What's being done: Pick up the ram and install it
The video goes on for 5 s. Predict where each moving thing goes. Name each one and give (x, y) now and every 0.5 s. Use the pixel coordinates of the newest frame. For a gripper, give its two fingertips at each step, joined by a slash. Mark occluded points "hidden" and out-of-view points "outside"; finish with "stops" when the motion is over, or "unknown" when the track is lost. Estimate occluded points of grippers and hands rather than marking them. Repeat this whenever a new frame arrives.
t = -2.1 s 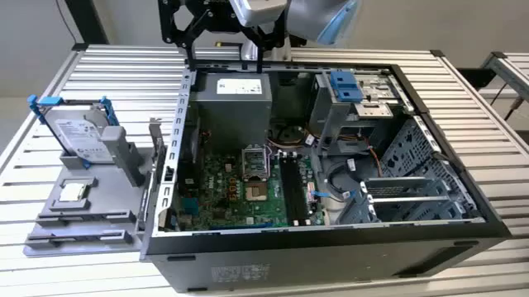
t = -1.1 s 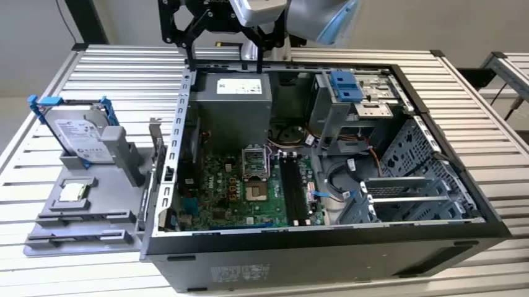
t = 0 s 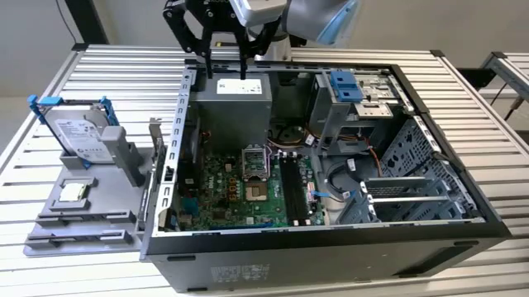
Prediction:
black robot gripper: (210, 78)/(243, 79) (220, 79)/(233, 79) (223, 79)/(228, 79) (222, 79)/(227, 79) (219, 79)/(225, 79) (216, 79)/(222, 79) (214, 79)/(220, 79) (213, 79)/(218, 79) (209, 79)/(215, 79) (206, 79)/(211, 79) (202, 79)/(208, 79)

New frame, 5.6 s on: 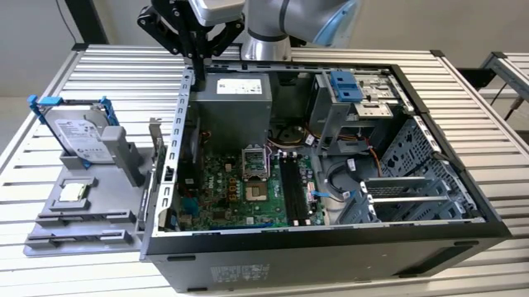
black robot gripper: (198, 79)/(203, 79) (190, 79)/(196, 79) (183, 79)/(189, 79) (177, 79)/(182, 79) (170, 79)/(175, 79) (163, 79)/(169, 79) (157, 79)/(162, 79) (146, 80)/(152, 80) (134, 80)/(140, 80) (123, 80)/(129, 80) (113, 80)/(119, 80)

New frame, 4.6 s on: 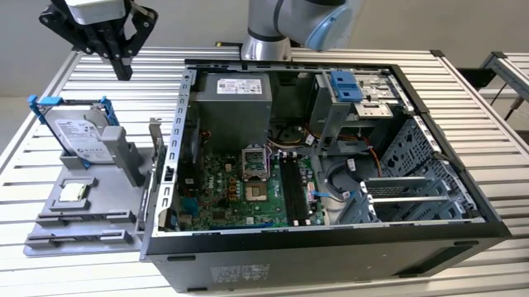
black robot gripper: (121, 80)/(126, 80) (111, 80)/(117, 80) (101, 80)/(107, 80) (92, 80)/(98, 80) (79, 80)/(85, 80) (66, 80)/(73, 80) (55, 80)/(61, 80) (50, 80)/(57, 80) (46, 80)/(52, 80) (41, 79)/(48, 79) (38, 79)/(45, 79)

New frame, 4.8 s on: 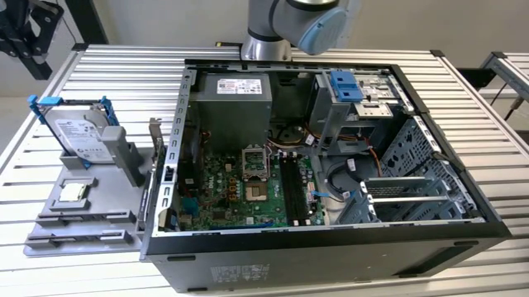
black robot gripper: (39, 79)/(45, 79) (37, 80)/(44, 80) (35, 80)/(42, 80) (33, 80)/(40, 80) (31, 82)/(38, 82) (28, 85)/(35, 85) (25, 89)/(32, 89) (22, 93)/(29, 93) (19, 97)/(26, 97) (15, 102)/(22, 102) (10, 111)/(17, 111)

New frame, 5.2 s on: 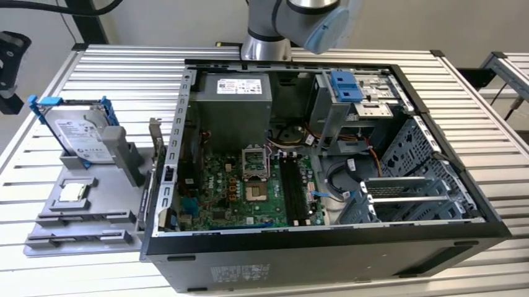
black robot gripper: (7, 114)/(15, 114) (3, 122)/(10, 122) (0, 126)/(7, 126) outside outside outside outside outside outside outside outside

